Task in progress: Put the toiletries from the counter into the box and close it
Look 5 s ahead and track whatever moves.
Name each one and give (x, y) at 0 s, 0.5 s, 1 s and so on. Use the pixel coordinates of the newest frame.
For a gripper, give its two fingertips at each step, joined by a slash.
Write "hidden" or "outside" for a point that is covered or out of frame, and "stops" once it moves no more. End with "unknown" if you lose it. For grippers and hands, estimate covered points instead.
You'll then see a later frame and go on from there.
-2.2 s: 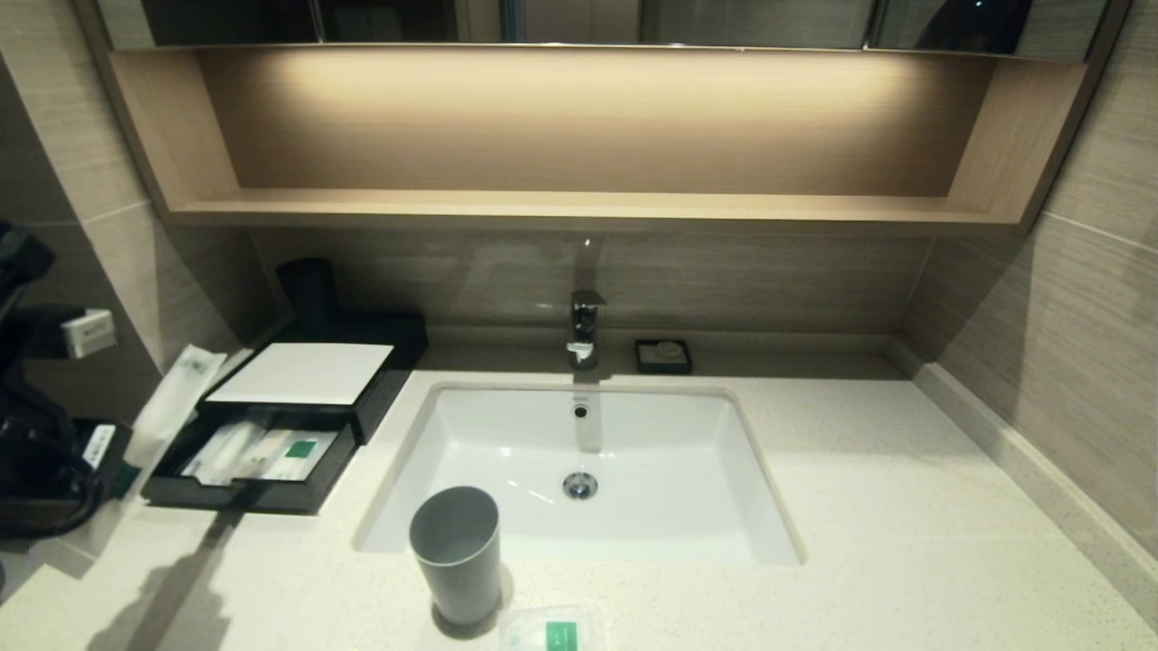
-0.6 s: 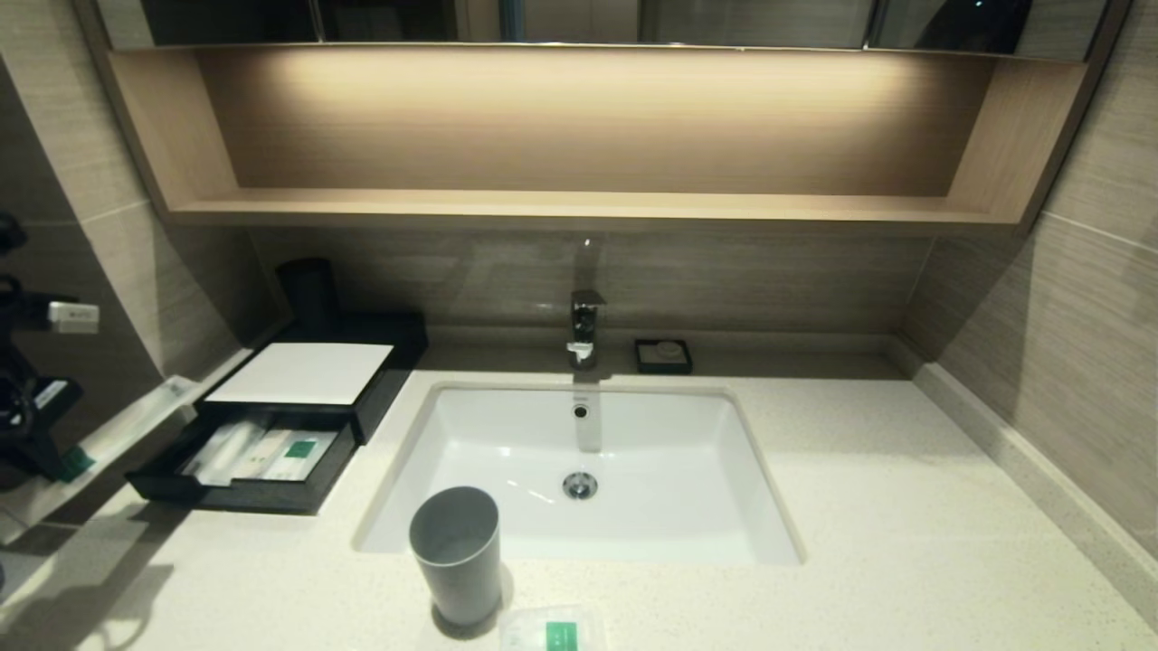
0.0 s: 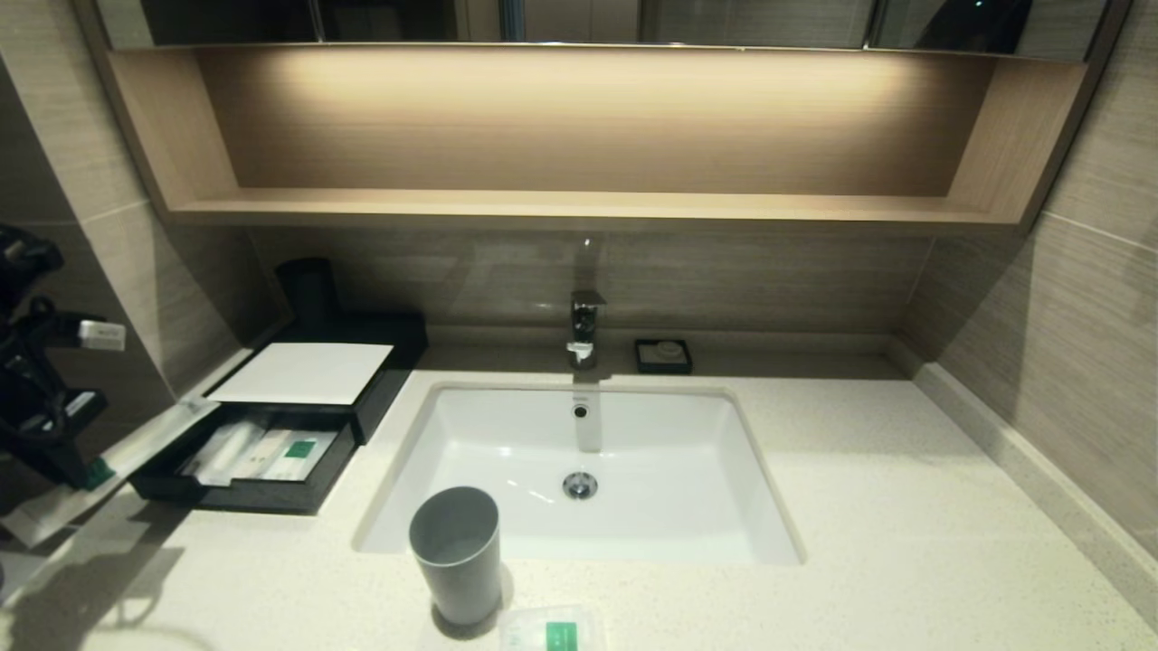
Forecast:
long white toiletry packet with green label: (109, 468) (122, 475) (130, 490) (147, 480) (161, 473) (173, 467) (183, 462) (193, 458) (199, 453) (204, 449) (209, 445)
robot's left gripper: (74, 486)/(77, 486) (86, 492)/(88, 492) (94, 507)/(97, 507) (115, 497)/(117, 497) (128, 491)/(131, 491) (150, 482)/(153, 482) (164, 470)/(166, 470) (184, 461)/(187, 461) (194, 457)/(197, 457) (203, 449)/(205, 449) (211, 439)/(213, 439)

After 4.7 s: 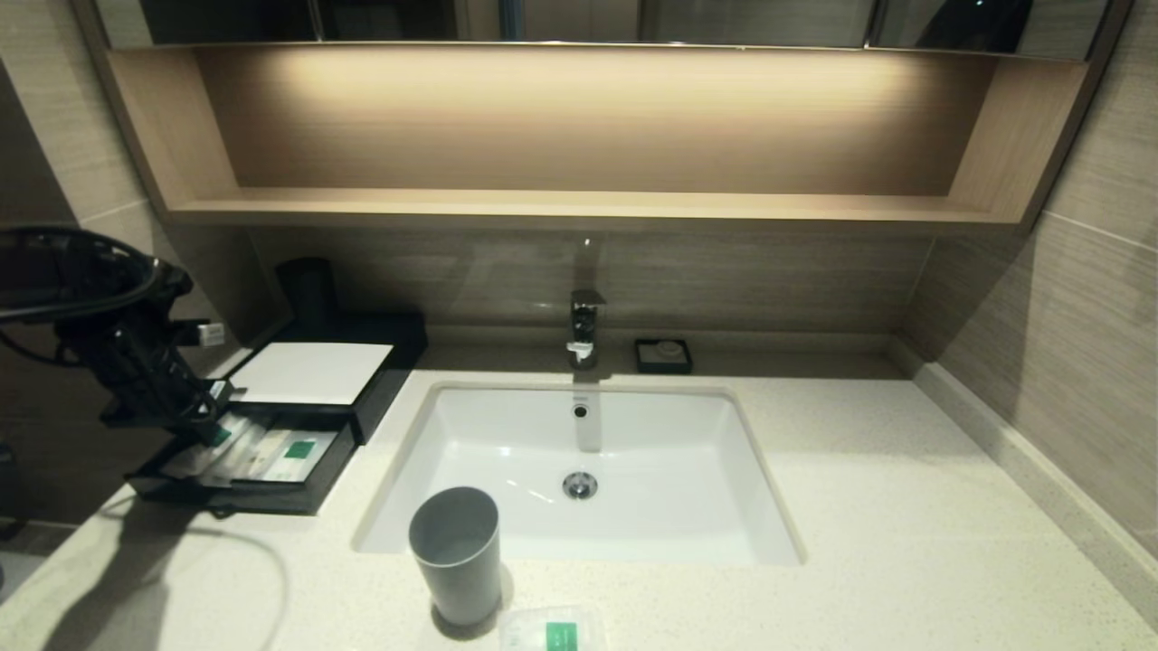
robot's left gripper: (206, 444)/(209, 444) (212, 441)/(214, 441) (214, 445)/(216, 445) (199, 446)/(232, 445) (181, 439)/(250, 435) (167, 420)/(252, 414) (162, 394)/(212, 388) (172, 389)/(175, 388) (196, 403)/(198, 402) (202, 380)/(204, 379) (193, 410)/(196, 410)

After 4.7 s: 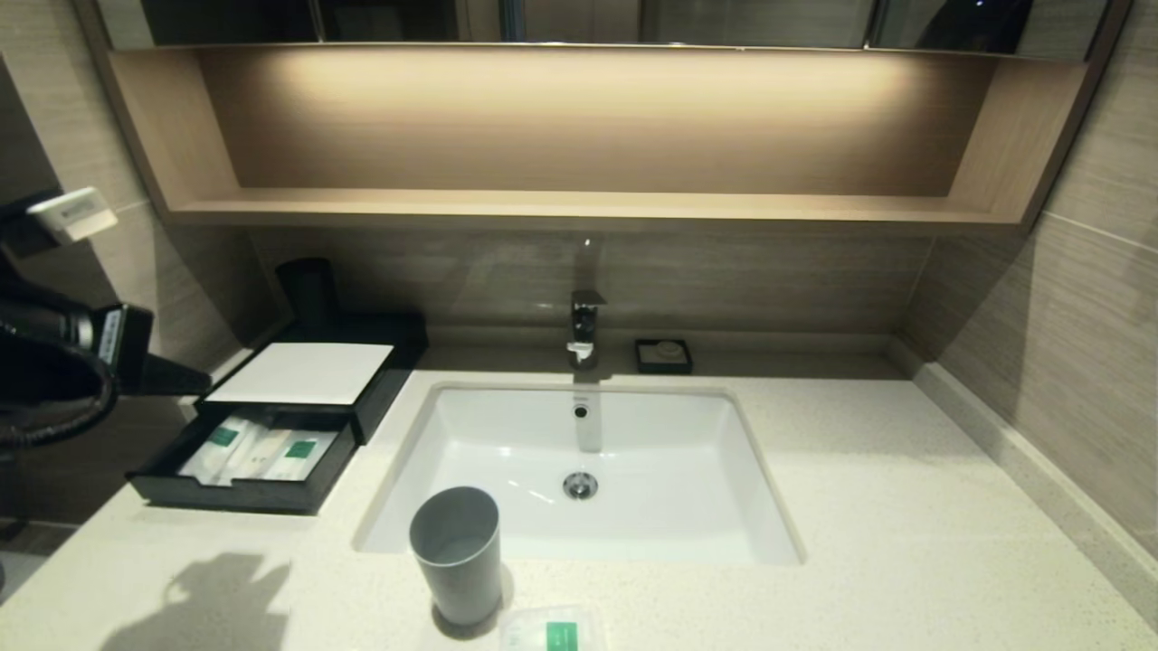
robot's left gripper: (203, 386)/(206, 385) (186, 427)/(189, 427) (247, 523)/(250, 524) (289, 567)/(292, 568) (306, 619)/(308, 620) (344, 602)/(346, 603) (361, 606)/(363, 608) (356, 599)/(388, 619) (365, 547)/(433, 585) (351, 556)/(432, 601) (364, 566)/(449, 629)

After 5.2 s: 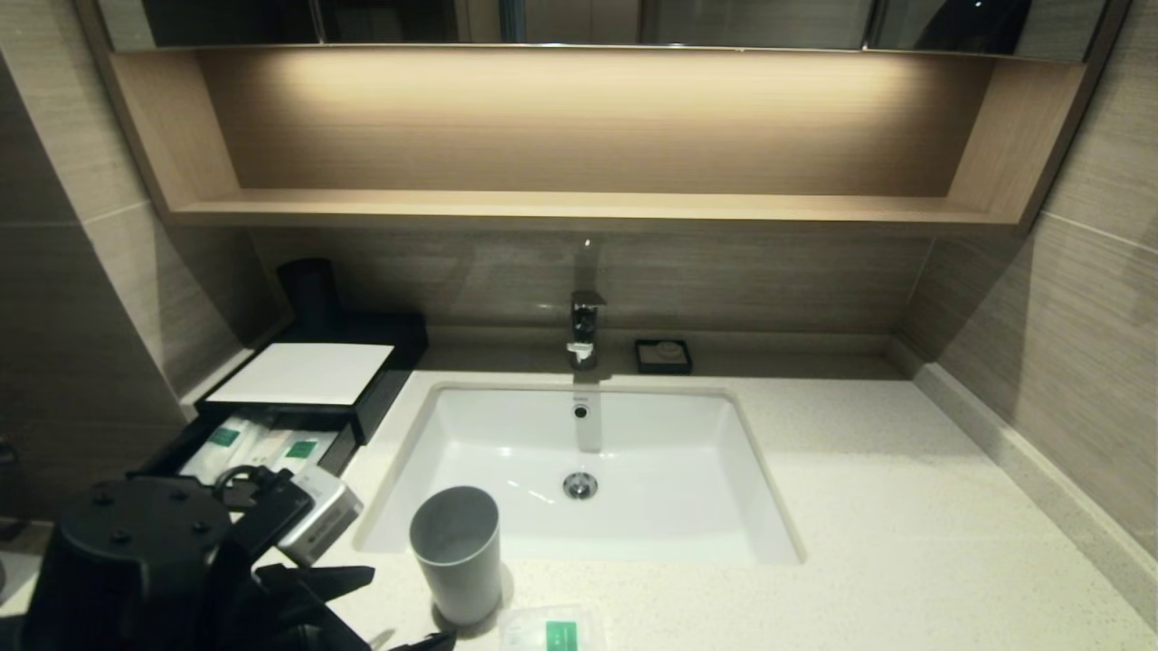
robot's left gripper: (367, 567)/(453, 631) (379, 560)/(465, 622) (386, 557)/(471, 617) (395, 549)/(480, 608) (405, 542)/(489, 598) (408, 537)/(493, 590) (415, 534)/(499, 586) (422, 531)/(505, 582) stops

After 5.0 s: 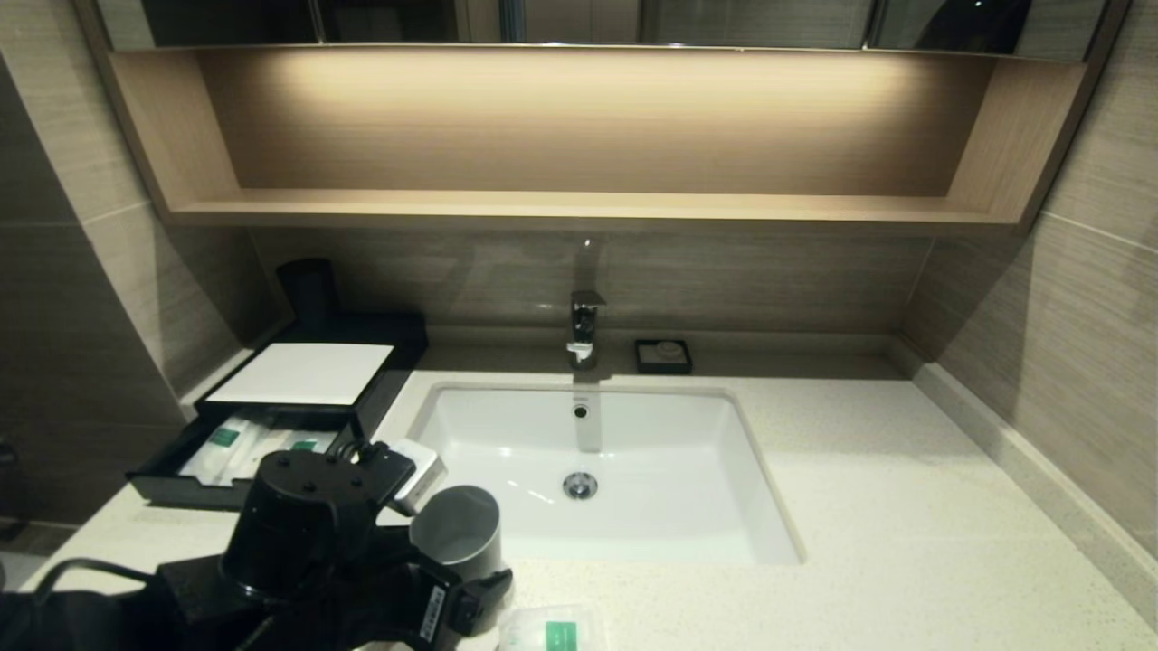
grey cup: (458, 555) (458, 555) (459, 554) (458, 552) (431, 524) (363, 465) (316, 415) (291, 370) (306, 357) (324, 346) (337, 336)
robot's left gripper: (423, 529)/(507, 576) (424, 528)/(507, 575) (427, 527)/(505, 571) (440, 532)/(492, 560) (416, 512)/(468, 535) (323, 455)/(384, 463) (270, 403)/(336, 406) (253, 363)/(320, 363) (272, 335)/(335, 335) (294, 342)/(350, 341) (308, 335)/(361, 332)

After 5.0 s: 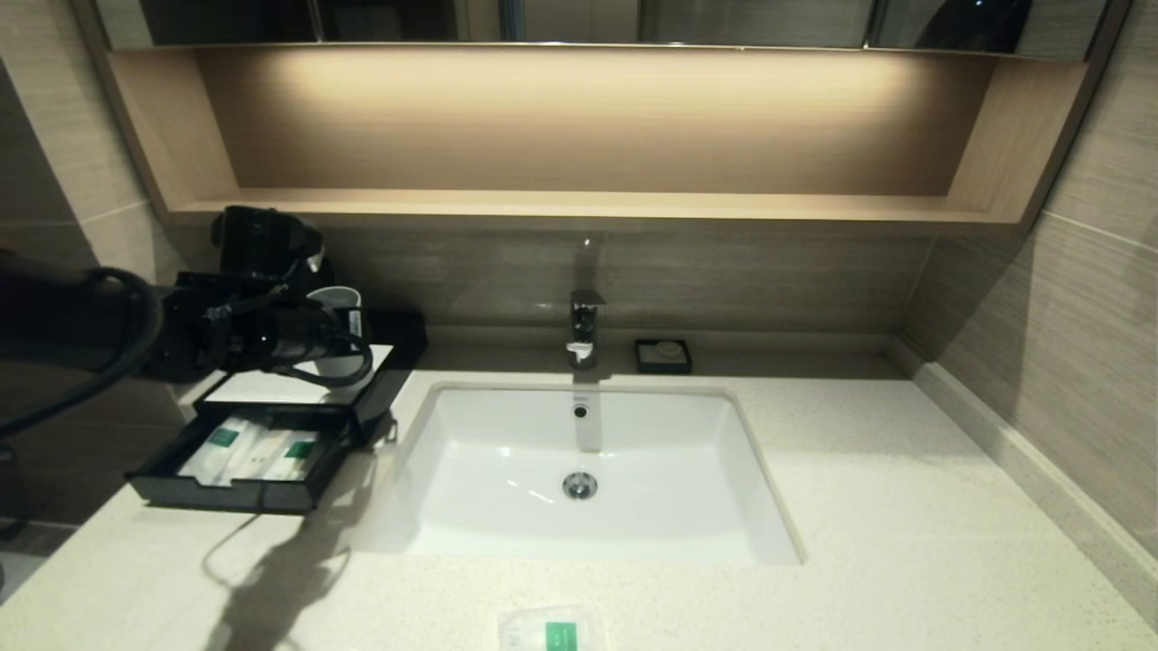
grey cup: (337, 336) (343, 324) (338, 324) (344, 310) (351, 302) (357, 300) (361, 300) (364, 301) (367, 304) (363, 314) (358, 316)
robot's left gripper: (308, 335)/(361, 332) (314, 318)/(363, 314) (311, 317)/(358, 313) (317, 302)/(363, 298) (326, 301)/(371, 298) (334, 294)/(377, 291) (338, 293)/(380, 292) (343, 294)/(384, 293) (347, 297)/(388, 296) (344, 319)/(386, 317) (332, 304)/(375, 300)

